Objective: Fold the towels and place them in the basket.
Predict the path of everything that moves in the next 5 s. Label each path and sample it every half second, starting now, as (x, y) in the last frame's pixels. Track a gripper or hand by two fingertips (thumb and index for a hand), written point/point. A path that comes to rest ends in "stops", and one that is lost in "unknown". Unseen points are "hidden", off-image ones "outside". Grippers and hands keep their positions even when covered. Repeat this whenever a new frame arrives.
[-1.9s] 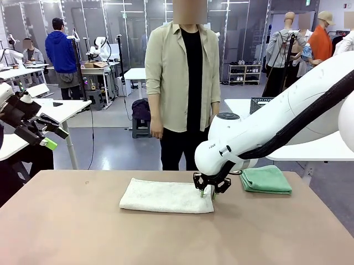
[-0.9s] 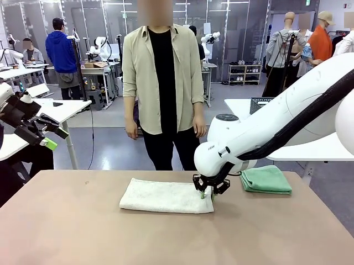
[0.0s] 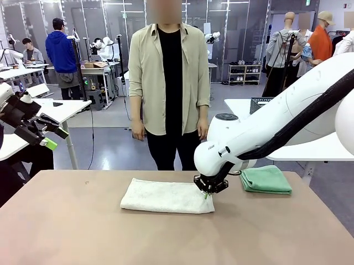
white towel: (168, 197) (168, 197) (168, 197) (168, 197) (168, 197) (168, 197) (168, 197) (166, 197) (164, 197) (162, 197) (159, 197)
hand on the left: (144, 137)/(142, 141) (153, 138)/(151, 142) (160, 140)/(158, 143) (164, 140)/(162, 143) (169, 141)/(167, 144) (166, 141)/(164, 145) (157, 142)/(155, 145) (154, 142)/(152, 146) (155, 142)/(152, 145) (155, 142)/(153, 145) outside
hand on the right: (199, 135)/(201, 140) (209, 132)/(211, 137) (220, 135)/(222, 140) (224, 137)/(227, 141) (229, 138)/(231, 142) (226, 140)/(228, 144) (217, 142)/(219, 146) (213, 143)/(215, 147) (212, 144)/(214, 148) stops
robot's right gripper: (209, 199)/(205, 198) (213, 198)/(202, 196) (215, 198)/(203, 196) (214, 199)/(202, 197) (211, 199)/(205, 198) (208, 198)/(207, 198) (207, 197)/(206, 197) (206, 185)/(205, 185) (205, 176)/(204, 176) (192, 176)/(191, 176) (176, 173)/(175, 174)

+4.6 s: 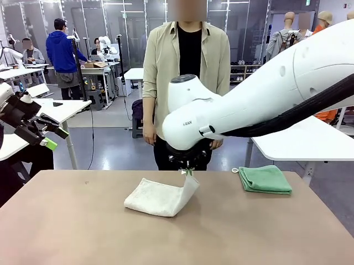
white towel: (161, 197) (159, 197) (156, 197) (153, 197) stops
robot's right gripper: (189, 175)/(188, 175) (173, 175)/(172, 175) (156, 180)/(155, 180) (152, 180)/(151, 180) (148, 181)/(147, 181) (145, 182)/(138, 180) (145, 180)/(133, 176) (152, 169)/(138, 165) (178, 177)/(162, 170) (182, 184)/(165, 177) (183, 183)/(167, 176)

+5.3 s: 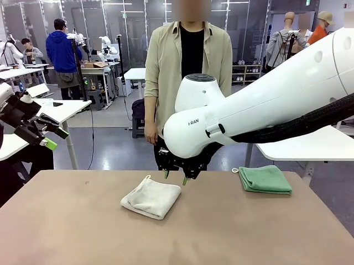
robot's right gripper: (183, 183)/(166, 176) (183, 183)/(167, 177) (180, 199)/(165, 191) (177, 208)/(163, 200) (176, 205)/(163, 196) (177, 205)/(164, 196) (175, 205)/(165, 198) (170, 201)/(169, 201) stops

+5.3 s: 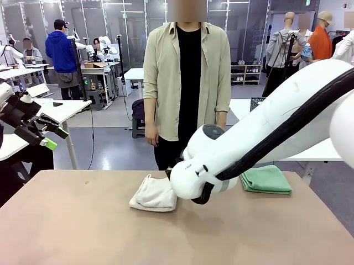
white towel: (156, 194) (180, 179) (214, 169) (235, 162) (238, 160) (240, 159) (244, 160) (248, 161) (253, 163) (257, 168) (261, 174)
hand on the left: (158, 142)/(156, 146) (158, 142)/(156, 146) (158, 142)/(156, 146) (158, 142)/(157, 147) (159, 143)/(157, 147) (159, 144)/(157, 147) (164, 144)/(162, 148) (168, 145)/(166, 149) (167, 146)/(165, 150) (157, 147)/(155, 150) (147, 147)/(145, 151)
hand on the right: (212, 142)/(213, 147) (212, 142)/(213, 147) (212, 143)/(213, 147) (212, 144)/(213, 148) (213, 145)/(214, 149) (213, 145)/(215, 149) (218, 145)/(218, 148) (222, 144)/(222, 148) (220, 143)/(221, 147) (210, 142)/(211, 146) (200, 140)/(201, 145)
robot's right gripper: (174, 191)/(173, 190) (189, 166)/(188, 166) (218, 152)/(217, 151) (238, 143)/(237, 143) (243, 140)/(242, 140) (242, 140)/(241, 140) (243, 141)/(242, 141) (249, 141)/(248, 141) (258, 148)/(255, 146) (274, 154)/(261, 150) (292, 154)/(274, 149)

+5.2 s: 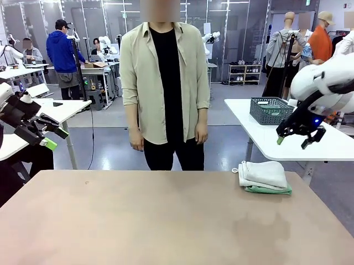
white towel: (263, 176) (263, 176) (263, 176) (263, 176) (263, 176) (263, 176) (262, 175) (255, 161) (251, 133) (261, 106) (273, 96)
green towel: (265, 180) (265, 180) (265, 180) (265, 180) (265, 180) (265, 180) (264, 180) (257, 169) (254, 141) (262, 113) (274, 101)
hand on the left: (143, 147)/(141, 151) (143, 151)/(141, 156) (164, 155)/(162, 159) (181, 159)/(179, 163) (176, 164)/(173, 167) (199, 165)/(196, 172) (235, 161)/(234, 175) (244, 157)/(240, 175) (249, 135)/(247, 152) (268, 110)/(263, 120) (282, 98)/(276, 104)
hand on the right: (196, 140)/(197, 144) (198, 141)/(200, 146) (220, 152)/(220, 157) (237, 156)/(238, 161) (234, 156)/(235, 161) (250, 159)/(254, 164) (275, 163)/(288, 168) (258, 152)/(269, 156) (250, 122)/(258, 124) (255, 100)/(262, 102) (265, 93)/(271, 96)
robot's left gripper: (55, 147)/(66, 136) (55, 147)/(66, 136) (55, 147)/(66, 136) (55, 147)/(66, 136) (55, 147)/(66, 136) (55, 147)/(66, 136) (52, 141)/(63, 130) (8, 87)/(9, 84) outside outside outside
robot's right gripper: (302, 149)/(280, 144) (337, 132)/(310, 129) outside/(326, 111) outside/(330, 108) outside/(330, 108) outside/(330, 108) outside/(333, 103) outside outside outside outside

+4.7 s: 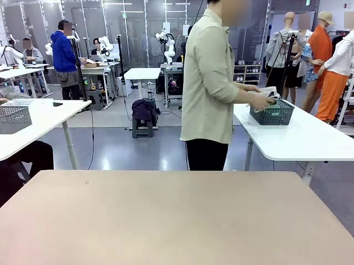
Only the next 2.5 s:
white towel: (264, 96) (272, 101) (271, 108) stops
green towel: (265, 101) (273, 107) (272, 114) stops
hand on the left: (275, 100)/(269, 108) (280, 100)/(276, 106) (265, 113)/(262, 119) (251, 129)/(246, 135) (243, 144)/(236, 150) (237, 152)/(227, 159)
hand on the right: (257, 91)/(264, 93) (266, 97)/(272, 100) (267, 103)/(274, 102) outside outside outside

